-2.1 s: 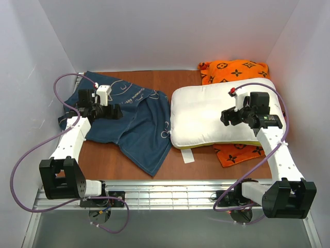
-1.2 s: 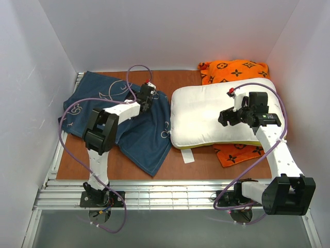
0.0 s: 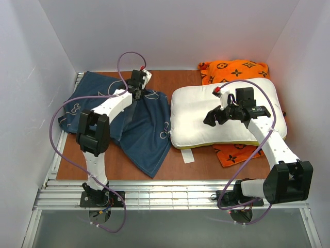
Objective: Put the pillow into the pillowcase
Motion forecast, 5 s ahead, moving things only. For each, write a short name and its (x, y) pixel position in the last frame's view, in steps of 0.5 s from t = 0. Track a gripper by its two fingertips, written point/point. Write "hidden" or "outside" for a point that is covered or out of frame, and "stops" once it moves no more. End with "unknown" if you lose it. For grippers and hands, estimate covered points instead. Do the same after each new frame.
white pillow with yellow edge: (228, 114) (228, 114) (228, 114) (228, 114) (228, 114) (228, 114) (228, 113) (229, 112) (222, 106) (202, 117) (191, 128)
left gripper: (136, 100)/(139, 99) (128, 117)/(133, 113) (126, 121)/(131, 117) (126, 119)/(128, 117) (126, 114)/(129, 113) (126, 109)/(129, 108) (128, 109)/(130, 107) (130, 109)/(132, 107) (130, 107)/(131, 105) (125, 102)/(126, 99) (128, 104)/(129, 102)
right gripper: (210, 126)/(204, 121) (210, 126)/(204, 121) (210, 126)/(203, 121) (210, 127)/(203, 121) (206, 124)/(198, 117) (201, 120)/(193, 113) (200, 117)/(193, 111) (200, 114)/(193, 110) (199, 102)/(196, 100) (183, 114)/(179, 113) (166, 129)/(163, 128)

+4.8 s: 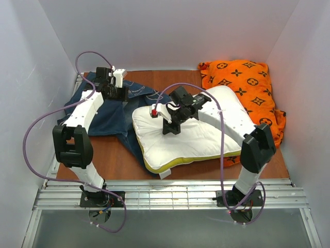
white pillow with yellow edge: (193, 130) (188, 123) (183, 117) (185, 115) stops
dark blue pillowcase: (121, 117) (121, 116) (120, 116) (123, 111) (126, 107) (128, 105) (127, 106) (126, 106) stops
left gripper: (127, 101)/(128, 98) (129, 109)/(130, 107) (131, 117)/(133, 115) (135, 115)/(136, 113) (138, 113)/(140, 111) (139, 115)/(141, 113) (134, 115)/(135, 109) (132, 118)/(132, 108) (131, 124)/(130, 114) stops
right gripper: (169, 133)/(166, 132) (162, 123)/(159, 121) (155, 114)/(152, 111) (156, 111)/(153, 108) (156, 109)/(154, 105) (156, 106)/(154, 103) (152, 107)/(148, 103) (147, 118)/(141, 112) (147, 123)/(141, 119) stops

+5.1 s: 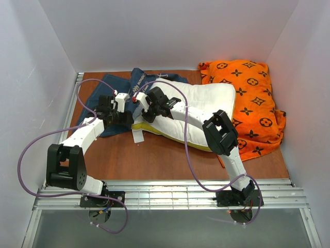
white pillow with yellow edge: (186, 113) (185, 112) (184, 111) (182, 114) (179, 122) (176, 126) (175, 127) (173, 128) (172, 129) (170, 131) (167, 133)
dark blue pillowcase: (126, 103) (127, 105) (128, 110) (124, 118) (117, 129) (110, 136) (107, 138) (104, 139) (103, 139) (104, 132) (106, 123)
left gripper: (133, 123)/(131, 115) (134, 122)/(134, 117) (140, 123)/(141, 121) (141, 129)/(142, 127) (140, 131)/(141, 129) (136, 110)/(135, 103) (136, 97)/(135, 88) (141, 100)/(142, 91) (145, 101)/(146, 94) (147, 95)/(148, 91) (145, 86)/(143, 81)
right gripper: (147, 121)/(144, 118) (147, 116)/(144, 113) (146, 111)/(144, 108) (146, 115)/(145, 112) (147, 132)/(144, 128) (153, 122)/(146, 119) (158, 111)/(150, 108) (162, 111)/(154, 108) (161, 112)/(155, 109) (156, 112)/(151, 109) (157, 110)/(152, 107)

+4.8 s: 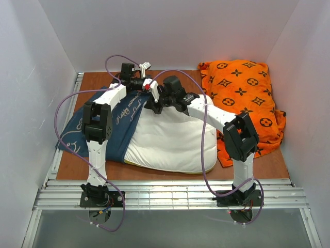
white pillow with yellow edge: (167, 133) (166, 132) (168, 131) (169, 131) (170, 126) (170, 124) (168, 123) (165, 120) (161, 118) stops
dark blue pillowcase: (104, 125) (108, 119) (117, 106) (123, 104) (124, 101) (122, 102) (119, 106) (116, 114) (112, 122) (110, 125) (107, 126)
left gripper: (149, 90)/(150, 87) (139, 80)/(134, 71) (118, 110)/(113, 100) (108, 116)/(103, 105) (114, 131)/(111, 122) (119, 127)/(117, 120) (123, 125)/(123, 120) (127, 124)/(127, 120) (131, 124)/(132, 121) (134, 113)/(135, 109) (137, 98)/(137, 91)
right gripper: (153, 111)/(148, 107) (162, 109)/(157, 106) (157, 113)/(148, 108) (137, 152)/(129, 148) (141, 131)/(137, 128) (141, 128)/(137, 125) (141, 128)/(137, 125) (140, 132)/(137, 129) (140, 135)/(137, 133) (148, 125)/(144, 122) (160, 109)/(153, 106)

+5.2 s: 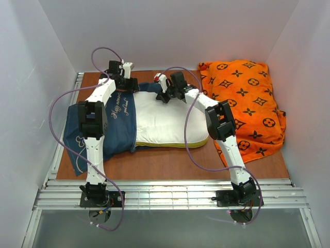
white pillow with yellow edge: (159, 119) (153, 128) (150, 133) (149, 133) (148, 133) (150, 129) (157, 127) (158, 127) (159, 123) (160, 116) (159, 116)
dark blue pillowcase: (106, 126) (99, 133) (96, 137) (97, 131) (101, 120) (103, 116) (112, 114) (117, 112) (119, 108) (118, 104) (117, 104)
left gripper: (138, 91)/(138, 83) (141, 92)/(139, 84) (141, 98)/(140, 93) (143, 99)/(143, 95) (147, 94)/(148, 91) (147, 76)/(137, 66) (112, 110)/(107, 100) (112, 120)/(106, 110) (114, 129)/(110, 120) (119, 136)/(118, 129) (120, 134)/(120, 127)
right gripper: (165, 102)/(157, 99) (160, 111)/(153, 108) (158, 115)/(151, 111) (157, 114)/(151, 110) (155, 112)/(150, 109) (162, 109)/(157, 104) (155, 116)/(147, 111) (144, 140)/(136, 136) (140, 139)/(134, 135) (142, 123)/(138, 119) (141, 120)/(137, 117)

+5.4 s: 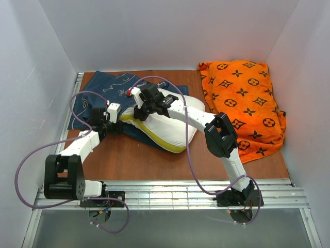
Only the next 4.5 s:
white pillow with yellow edge: (159, 116) (158, 116) (156, 116) (159, 118) (159, 117) (156, 121) (153, 133) (148, 143) (147, 139) (147, 139)
dark blue pillowcase: (117, 104) (116, 107) (115, 110) (117, 113) (114, 113) (112, 115) (109, 123) (107, 125) (114, 114) (116, 113)
left gripper: (122, 133)/(122, 126) (130, 135)/(130, 131) (140, 138)/(141, 135) (140, 116)/(143, 109) (151, 107)/(156, 97) (150, 103)/(152, 97) (150, 107)/(151, 104) (150, 110)/(151, 108) (151, 106)/(152, 104) (151, 103)/(153, 100)
right gripper: (141, 119)/(137, 116) (140, 117)/(136, 114) (140, 117)/(136, 114) (146, 122)/(143, 118) (168, 102)/(164, 95) (171, 105)/(167, 102) (165, 116)/(162, 114) (157, 125)/(154, 122) (169, 99)/(163, 96) (173, 108)/(168, 105)

